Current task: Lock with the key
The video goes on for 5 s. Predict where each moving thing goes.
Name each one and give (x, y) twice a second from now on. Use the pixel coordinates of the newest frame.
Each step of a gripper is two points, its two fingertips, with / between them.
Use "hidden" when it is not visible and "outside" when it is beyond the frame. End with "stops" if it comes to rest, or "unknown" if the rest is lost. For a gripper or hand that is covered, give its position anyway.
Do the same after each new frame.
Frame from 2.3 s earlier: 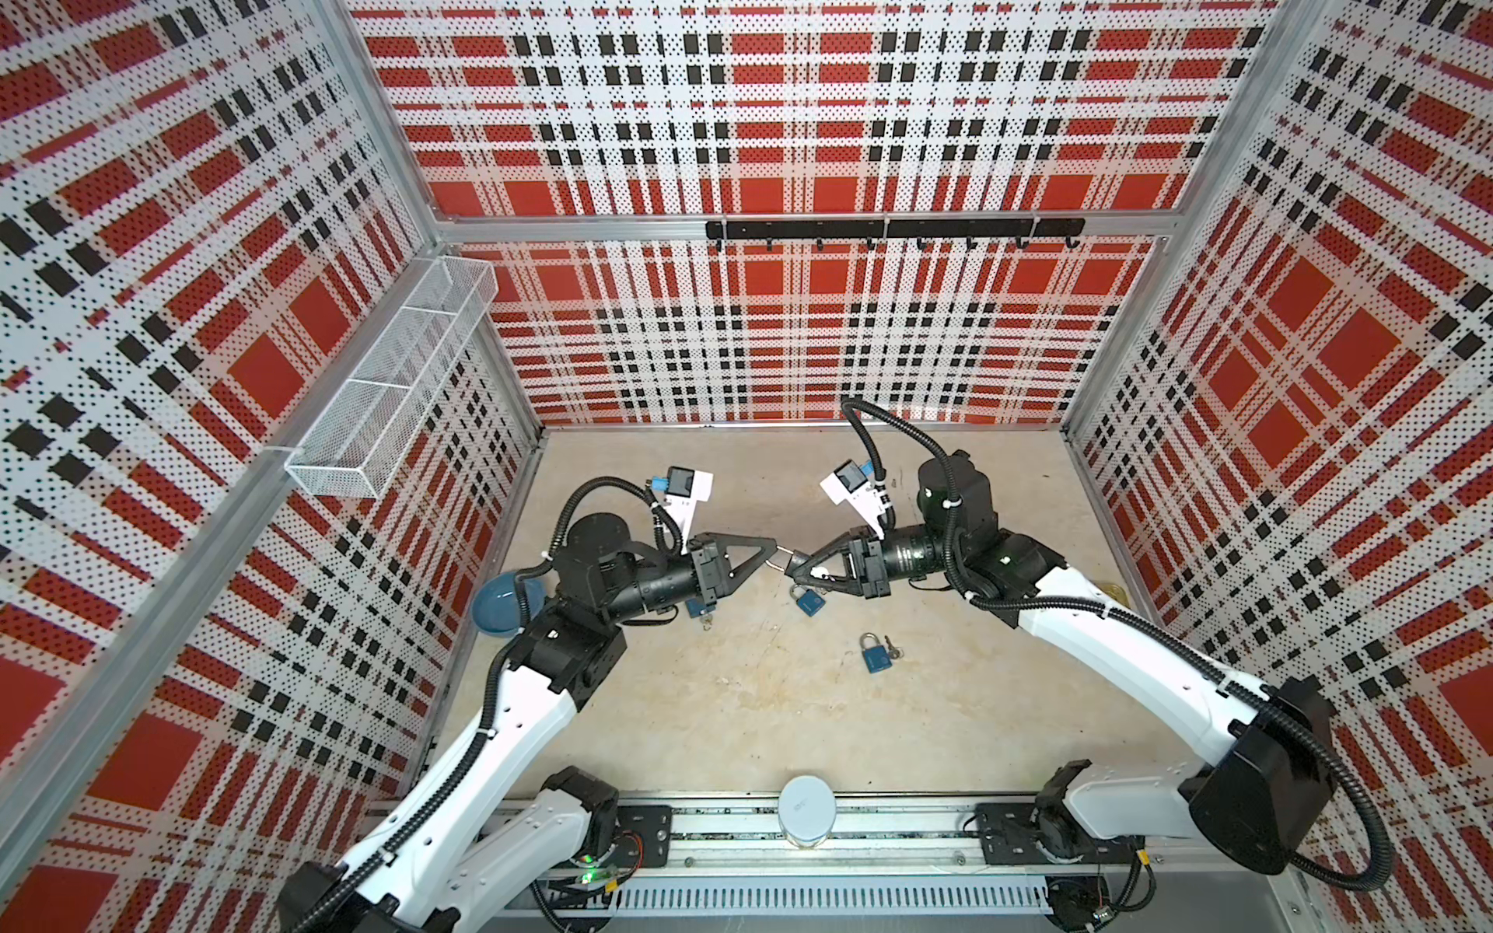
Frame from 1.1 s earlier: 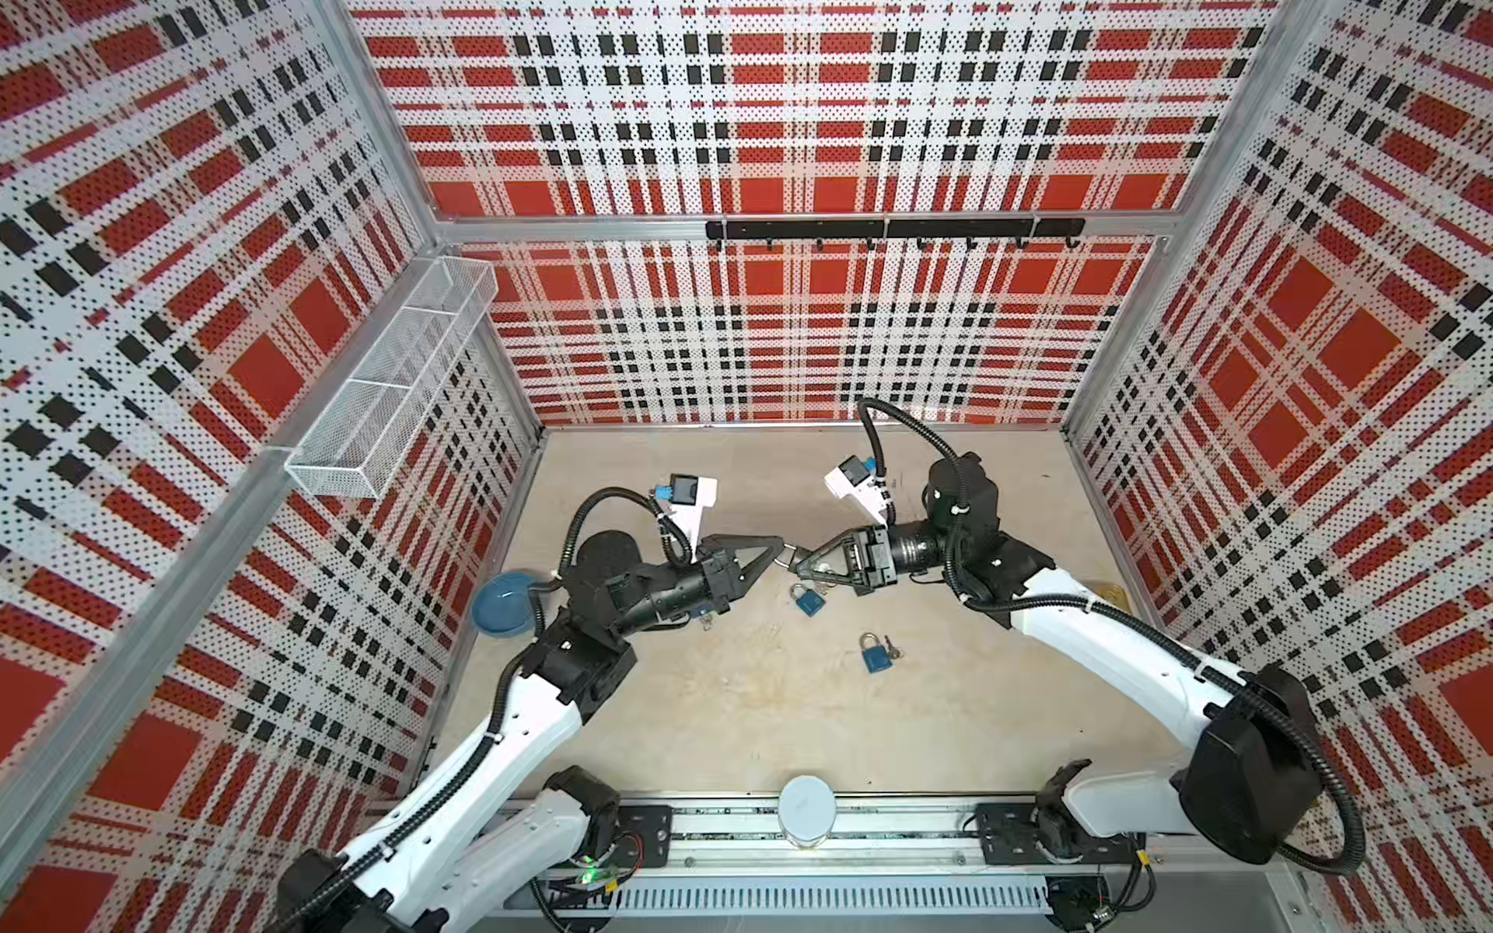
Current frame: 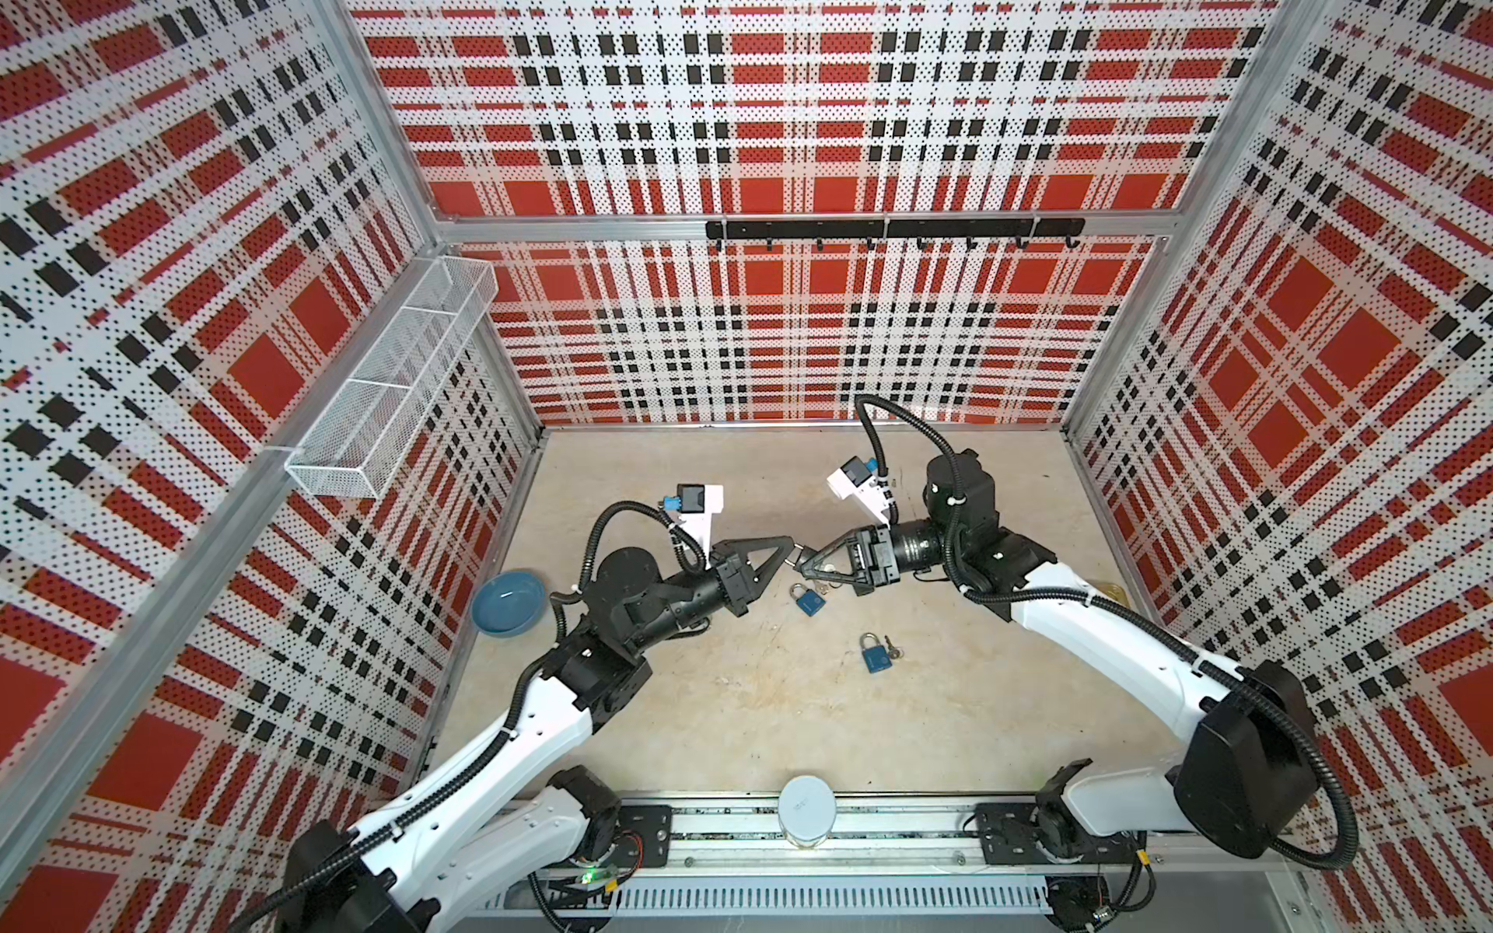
black padlock: (805, 560) (795, 569) (781, 574) (781, 570) (781, 567) (781, 567) (775, 564) (762, 562) (783, 609) (804, 655) (816, 683)
robot's left gripper: (794, 546)/(795, 547) (780, 553)/(781, 553) (766, 555)/(767, 555) (763, 550)/(763, 550) (763, 548)/(764, 548) (762, 547)/(763, 547) (756, 545)/(757, 545) (747, 546)/(748, 546) (798, 634)/(800, 634) (813, 666)/(815, 666) (812, 664)/(817, 664)
robot's right gripper: (801, 571)/(800, 571) (796, 579)/(796, 577) (797, 575)/(798, 568) (799, 578)/(799, 575) (799, 576)/(798, 574) (797, 575)/(797, 574) (797, 576)/(797, 576) (836, 597)/(836, 597) (864, 617)/(864, 617) (875, 635)/(875, 635) (872, 655)/(872, 655)

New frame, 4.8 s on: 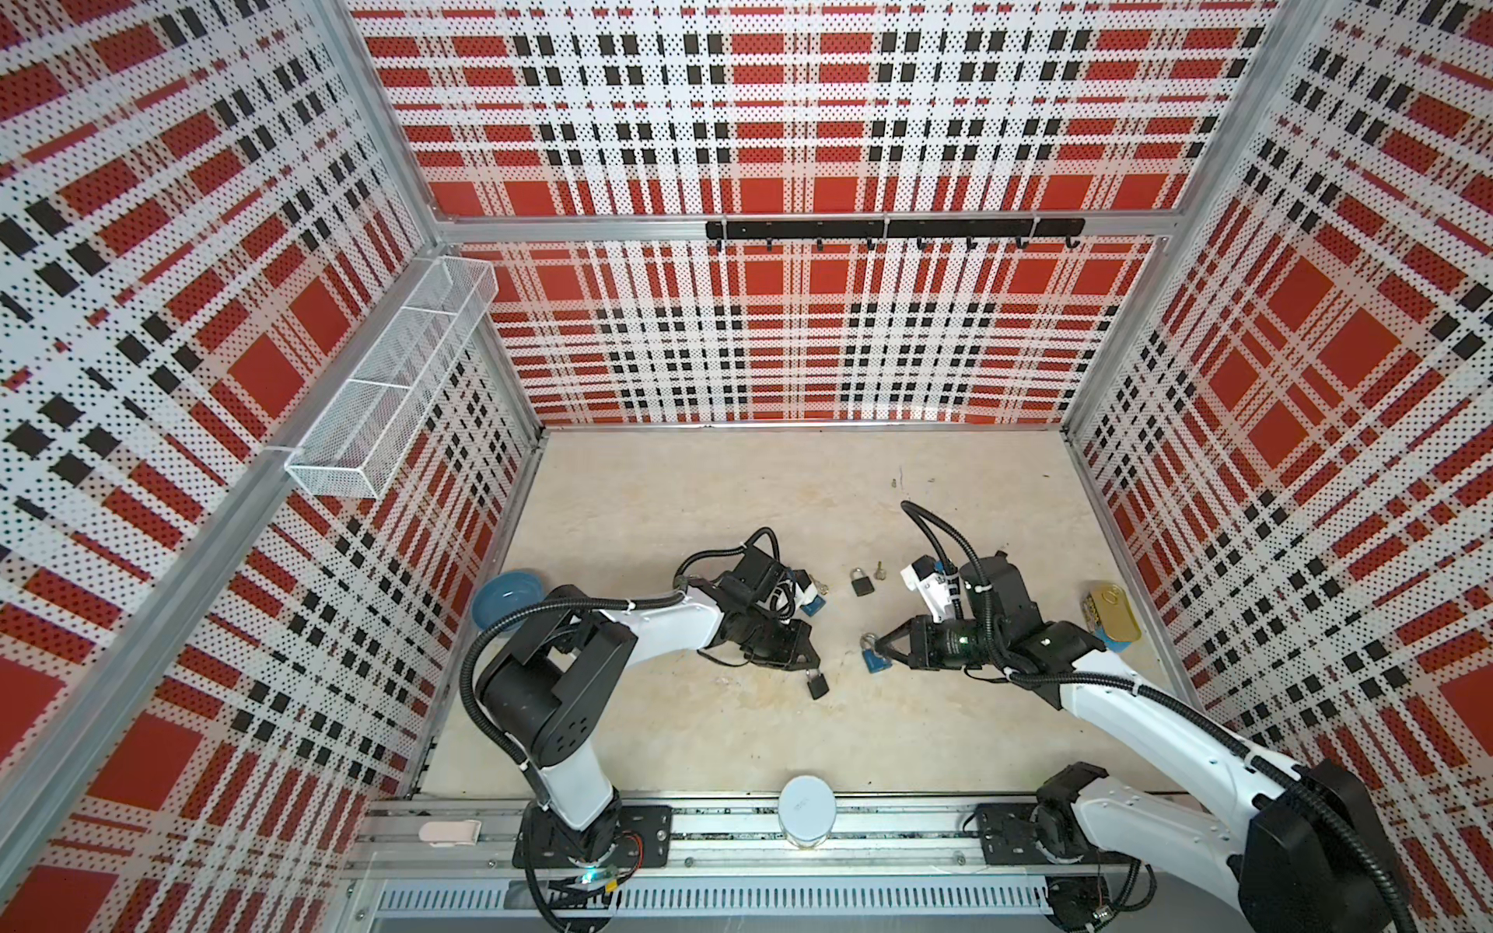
robot's left gripper: (816, 665)/(817, 665) (800, 661)/(812, 663) (766, 604)/(780, 605) (733, 594)/(747, 593) (717, 588)/(732, 585) (606, 587)/(622, 574) (581, 594)/(596, 580) stops
robot's right gripper: (877, 646)/(877, 646) (855, 677)/(855, 677) (839, 669)/(839, 669) (825, 666)/(828, 666) (823, 651)/(836, 651) (741, 606)/(761, 599) (690, 600)/(720, 588) (680, 610)/(712, 595) (693, 605)/(714, 594) (693, 605)/(716, 592) (687, 586)/(695, 581)

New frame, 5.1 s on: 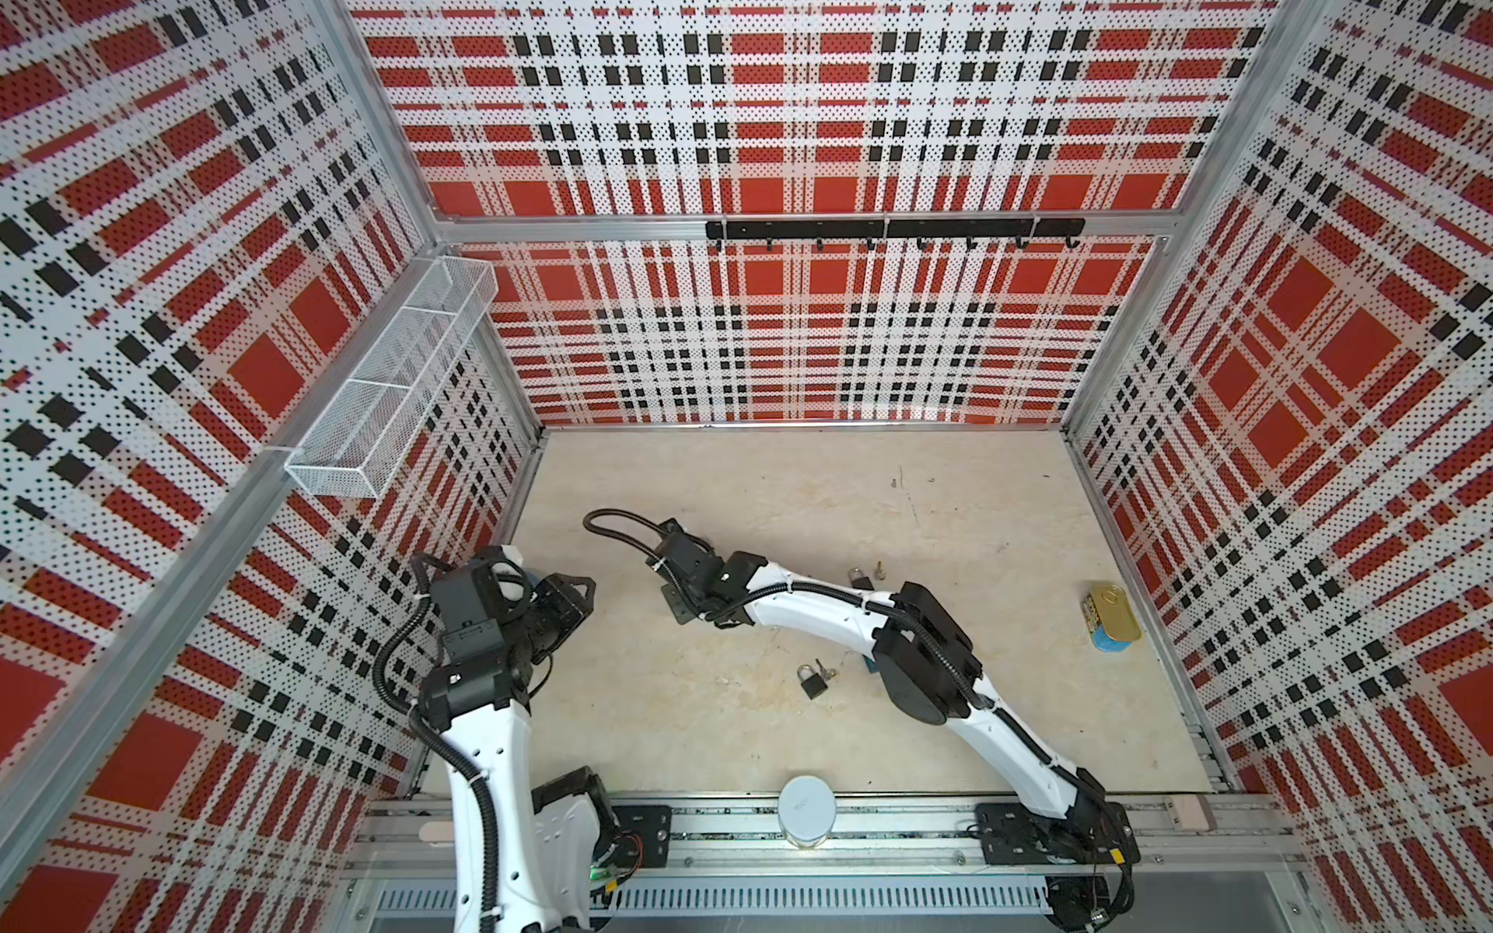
robot's right gripper: (687, 584)/(691, 582) (716, 596)/(737, 585) (670, 541)/(702, 529) (686, 548)/(716, 538) (694, 551)/(722, 542) (701, 553)/(722, 546) (725, 573)/(746, 564) (750, 625)/(772, 612) (747, 622)/(772, 607) (749, 631)/(772, 615) (752, 633)/(771, 620)

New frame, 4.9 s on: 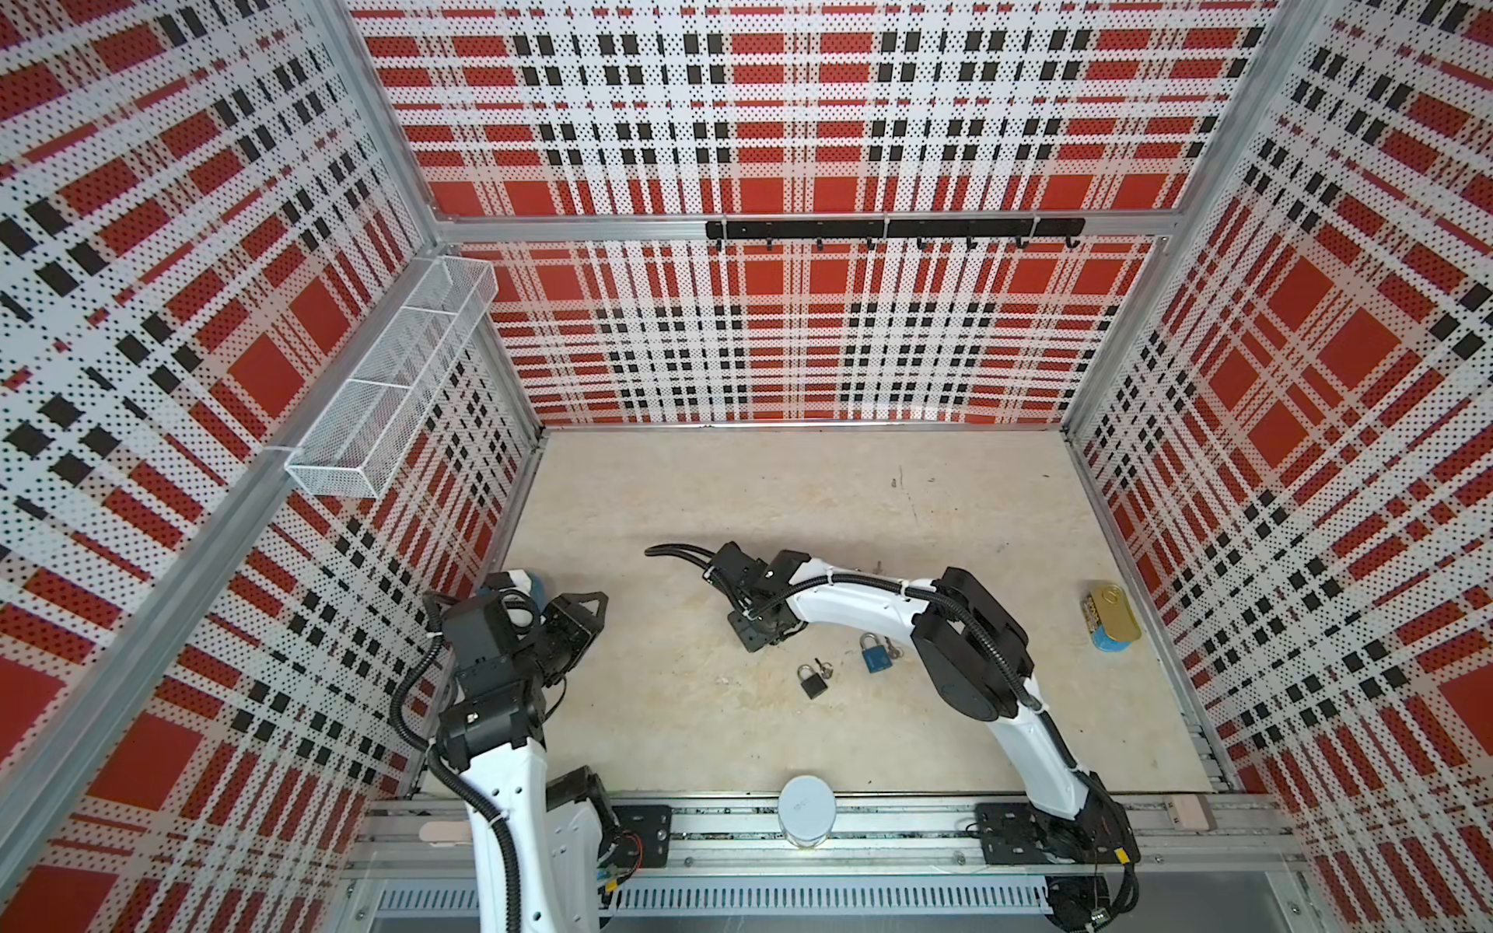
robot's left gripper: (593, 614)/(604, 597) (597, 616)/(609, 599) (634, 618)/(646, 604) (664, 618)/(676, 605) (705, 606)/(716, 597) (739, 585)/(746, 576) (756, 581)/(758, 574) (759, 581)/(760, 574) stops

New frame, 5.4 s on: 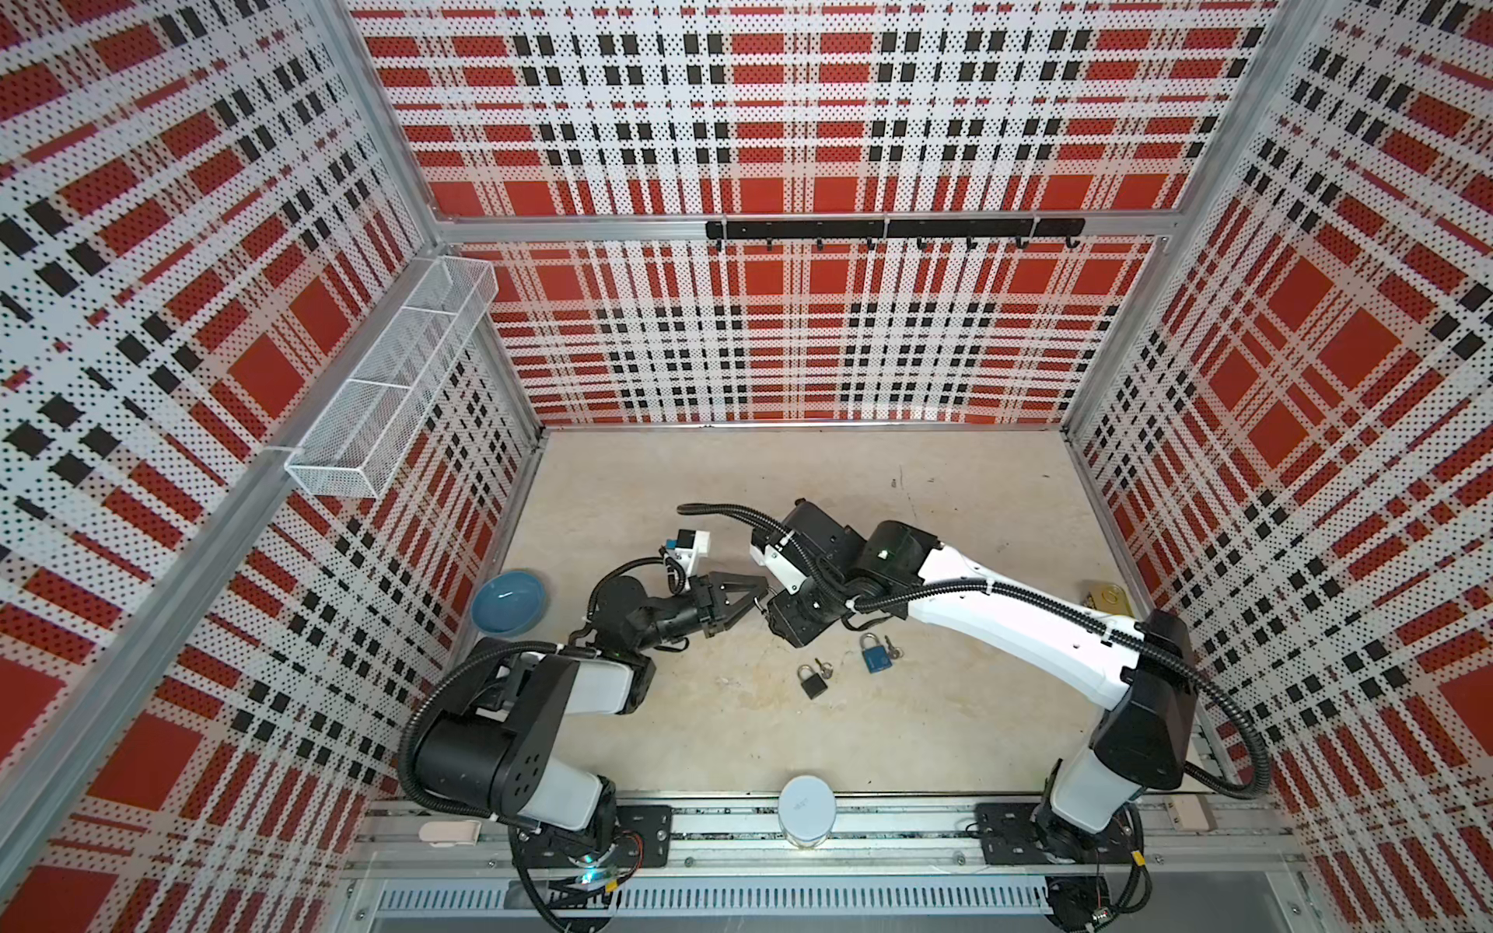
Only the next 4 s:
robot's left gripper: (766, 591)/(767, 585) (766, 593)/(767, 587) (767, 594)/(767, 589) (769, 594)/(769, 593) (774, 583)/(774, 582) (763, 536)/(765, 536) (746, 540)/(748, 539) stops
robot's right gripper: (774, 628)/(795, 612) (774, 628)/(795, 612) (774, 628)/(794, 612) (776, 629)/(796, 613) (773, 620)/(802, 601) (791, 587)/(817, 563) (781, 575)/(801, 548) (765, 572)/(776, 553) (761, 569)/(769, 557)

